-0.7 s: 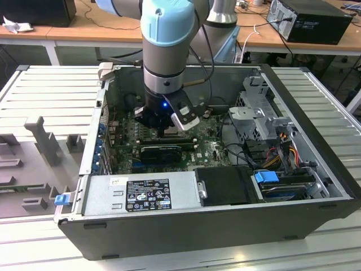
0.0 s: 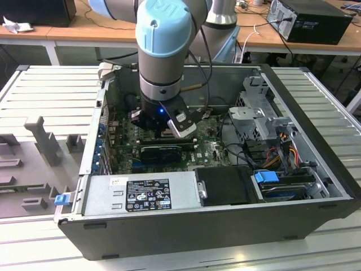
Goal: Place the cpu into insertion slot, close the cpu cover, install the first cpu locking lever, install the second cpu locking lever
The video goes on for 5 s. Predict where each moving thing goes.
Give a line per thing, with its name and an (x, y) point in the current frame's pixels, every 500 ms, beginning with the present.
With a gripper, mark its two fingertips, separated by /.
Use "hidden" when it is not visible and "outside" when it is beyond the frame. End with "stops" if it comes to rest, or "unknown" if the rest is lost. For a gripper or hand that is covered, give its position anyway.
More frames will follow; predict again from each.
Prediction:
gripper: (158, 136)/(158, 136) (156, 137)/(156, 137) (155, 137)/(155, 137) (155, 138)/(155, 138) (155, 136)/(155, 136) (155, 136)/(155, 136) (155, 131)/(154, 131) (155, 123)/(155, 123) (162, 122)/(162, 122) (166, 124)/(165, 124) (163, 129)/(163, 129)

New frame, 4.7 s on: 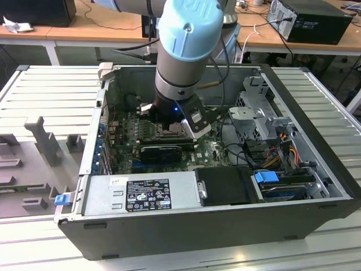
gripper: (166, 127)/(166, 127) (161, 131)/(161, 131) (159, 134)/(159, 134) (158, 137)/(157, 137) (155, 138)/(155, 138) (155, 139)/(155, 139) (155, 139)/(155, 139) (155, 138)/(154, 138) (154, 138)/(154, 138) (153, 133)/(153, 133) (153, 128)/(153, 128)

